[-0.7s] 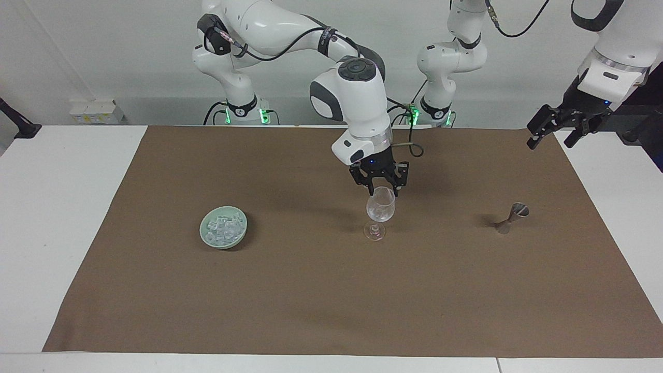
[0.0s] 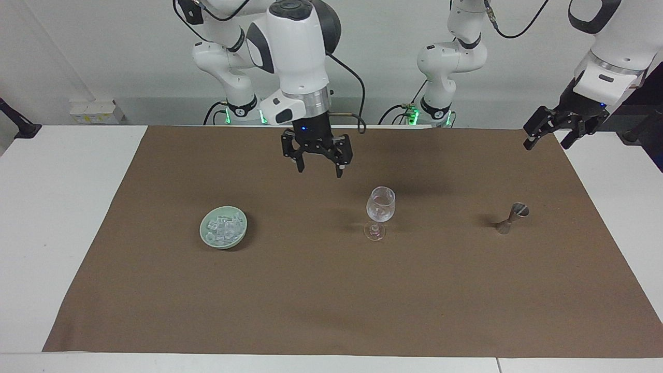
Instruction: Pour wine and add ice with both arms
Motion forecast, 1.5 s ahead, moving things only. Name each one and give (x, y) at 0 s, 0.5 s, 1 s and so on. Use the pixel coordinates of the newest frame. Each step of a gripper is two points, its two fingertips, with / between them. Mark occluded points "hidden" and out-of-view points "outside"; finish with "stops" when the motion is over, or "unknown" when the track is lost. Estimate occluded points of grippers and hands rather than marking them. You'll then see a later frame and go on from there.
robot's right gripper: (301, 170)/(336, 175) (237, 141)/(272, 149) (219, 130)/(254, 138) (186, 127)/(222, 131)

